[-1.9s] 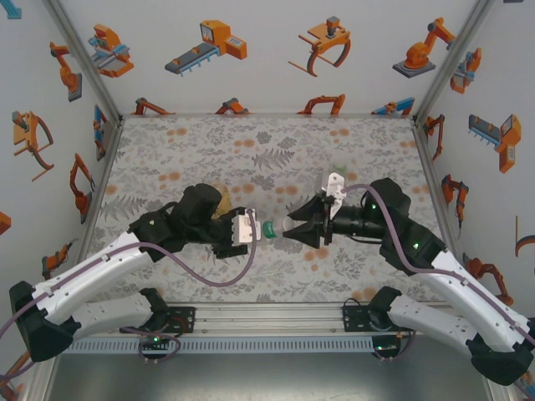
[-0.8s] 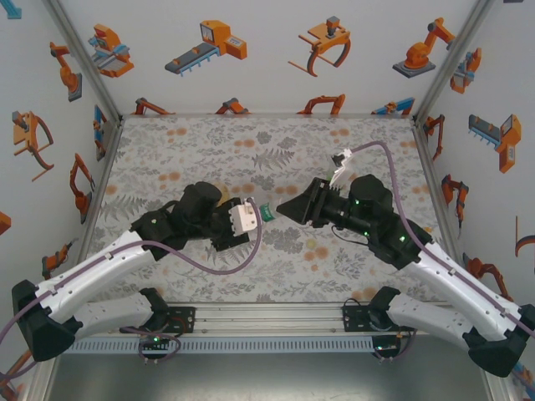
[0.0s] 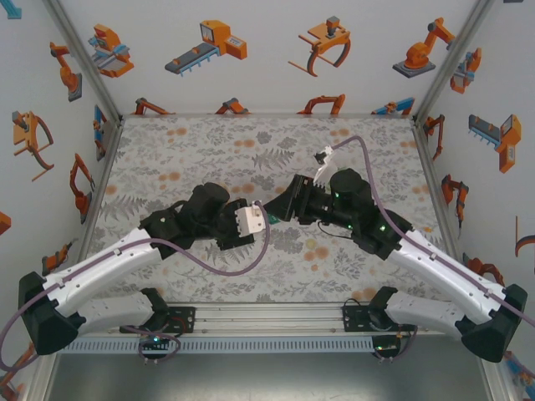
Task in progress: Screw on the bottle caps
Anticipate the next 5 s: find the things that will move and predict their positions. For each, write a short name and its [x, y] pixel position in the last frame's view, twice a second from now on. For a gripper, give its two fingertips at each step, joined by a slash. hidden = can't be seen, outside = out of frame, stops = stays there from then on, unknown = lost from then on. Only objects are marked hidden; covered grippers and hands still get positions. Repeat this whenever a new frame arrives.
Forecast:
clear bottle with green label: [259, 221] [255, 215] [256, 217] [280, 202] [297, 190] [302, 182] [305, 175] stops
robot's left gripper: [252, 215]/[256, 233] [251, 209]/[256, 227] [251, 209]/[257, 230] [248, 202]/[256, 229] [236, 191]/[248, 218] [236, 191]/[247, 217] [233, 188]/[245, 214] [233, 189]/[246, 215] [220, 180]/[236, 205] [188, 166]/[214, 187] [177, 162]/[205, 180]
robot's right gripper: [271, 191]/[283, 194] [272, 192]/[281, 196] [273, 191]/[281, 193] [291, 176]/[304, 176] [296, 161]/[310, 158] [297, 144]/[310, 142] [296, 148]/[309, 146] [294, 150]/[310, 147] [300, 134]/[319, 131] [267, 164]/[281, 157] [220, 184]/[233, 169]

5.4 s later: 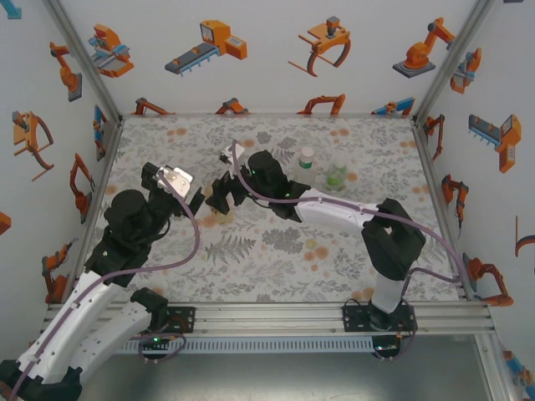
bottle with yellow label: [221, 204] [219, 204] [219, 205] [233, 202] [262, 199] [276, 208] [278, 207] [276, 202] [277, 201] [275, 198] [256, 187]
robot's left gripper: [174, 161]/[202, 179] [175, 161]/[203, 179] [177, 162]/[205, 180] [186, 164]/[212, 184] [231, 174]/[244, 200] [267, 186]/[270, 216] [281, 199]/[278, 230] [284, 193]/[282, 223] [286, 193]/[284, 224] [287, 201]/[285, 222] [273, 191]/[276, 211]
robot's right gripper: [204, 189]/[217, 173] [199, 191]/[212, 176] [199, 189]/[209, 177] [218, 188]/[229, 175] [250, 185]/[263, 168] [262, 201]/[271, 181] [264, 197]/[272, 176] [268, 195]/[275, 172] [271, 195]/[277, 172] [272, 194]/[278, 171] [280, 190]/[292, 167]

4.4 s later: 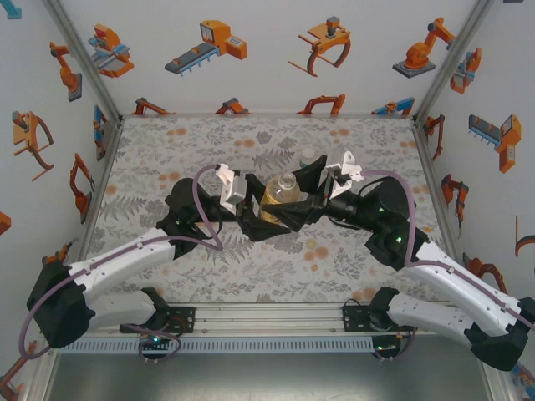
bottle with yellow label: [278, 200] [260, 189] [241, 178] [222, 166] [220, 170] stops
robot's left gripper: [288, 200]/[286, 222] [279, 196]/[281, 216] [244, 174]/[251, 191] [224, 169]/[233, 184] [219, 172]/[229, 187] stops
robot's right gripper: [272, 194]/[278, 171] [278, 191]/[288, 167] [284, 186]/[300, 168] [288, 194]/[307, 184] [297, 213]/[316, 208] [298, 226]/[316, 224] [297, 234]/[313, 232] stops

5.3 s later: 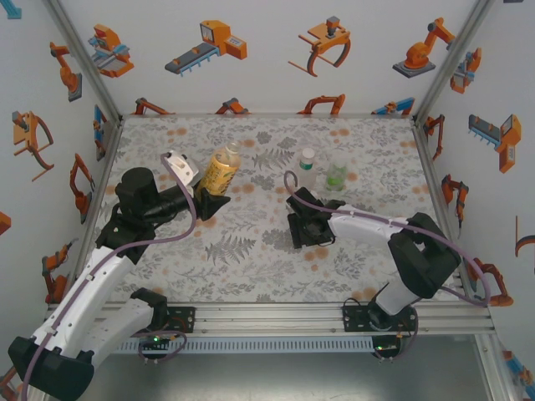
bottle with yellow label: [220, 171] [220, 171] [222, 171] [222, 171] [222, 171] [222, 171] [223, 172] [225, 174] [230, 183] [242, 204] [253, 224]
yellow bottle cap: hidden hidden [297, 245] [302, 246] [301, 246] [298, 246] [297, 247] hidden hidden hidden [293, 219]
robot's left gripper: [218, 174]/[229, 188] [218, 174]/[229, 188] [220, 175]/[230, 189] [221, 176]/[231, 189] [221, 176]/[231, 189] [221, 176]/[231, 190] [221, 176]/[231, 190] [222, 179]/[232, 193] [228, 183]/[236, 198] [240, 201]/[245, 218] [248, 220]/[249, 239]
robot's right gripper: [296, 233]/[311, 230] [297, 229]/[302, 229] [294, 228]/[299, 229] [299, 228]/[311, 230] [290, 229]/[303, 229] [288, 236]/[299, 233] [289, 236]/[298, 234] [290, 225]/[299, 223] [287, 202]/[295, 199] [286, 209]/[291, 200] [289, 220]/[291, 206]

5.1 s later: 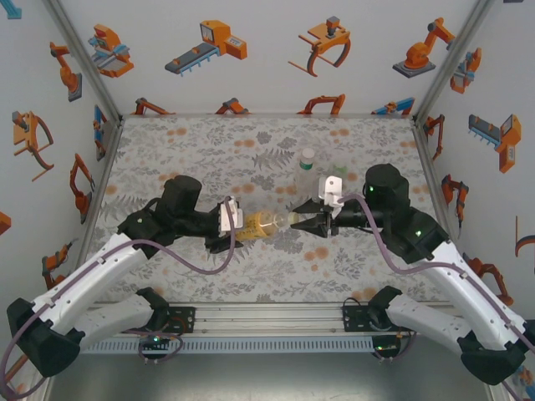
yellow bottle cap: [293, 219] [289, 222] [286, 224] [285, 224] [284, 223] [282, 219] [280, 214] [281, 214] [283, 216] [284, 220] [285, 223]
robot's right gripper: [289, 220]/[290, 206] [284, 224]/[283, 210] [282, 226]/[281, 213] [280, 226]/[279, 212] [279, 222]/[279, 209] [280, 208]/[284, 200] [284, 194]/[290, 195] [285, 192]/[292, 195] [287, 185]/[298, 186] [285, 216]/[290, 194] [284, 229]/[283, 208]

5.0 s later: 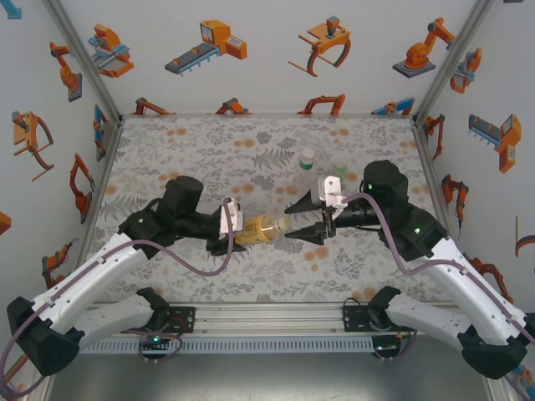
bottle with yellow label: [253, 230] [253, 230] [252, 228] [250, 221] [250, 218] [252, 222] [253, 228] [253, 230] [253, 230] [251, 224] [249, 219]
yellow bottle cap: [285, 223] [285, 223] [284, 220] [281, 211] [281, 208] [283, 213] [284, 219] [285, 222] [285, 222] [282, 215] [279, 209]
robot's left gripper: [252, 226]/[251, 245] [252, 226]/[251, 245] [248, 224]/[249, 243] [245, 216]/[247, 234] [243, 214]/[246, 232] [248, 216]/[250, 235] [252, 225]/[251, 244] [252, 226]/[251, 245] [252, 226]/[251, 245] [251, 226]/[250, 245] [245, 217]/[247, 235]
robot's right gripper: [284, 229]/[283, 208] [284, 226]/[283, 212] [282, 217]/[284, 205] [286, 193]/[290, 191] [287, 189]/[291, 192] [289, 186]/[301, 182] [287, 227]/[289, 200] [285, 231]/[283, 209] [283, 227]/[282, 210] [281, 224]/[281, 210] [282, 196]/[286, 191]

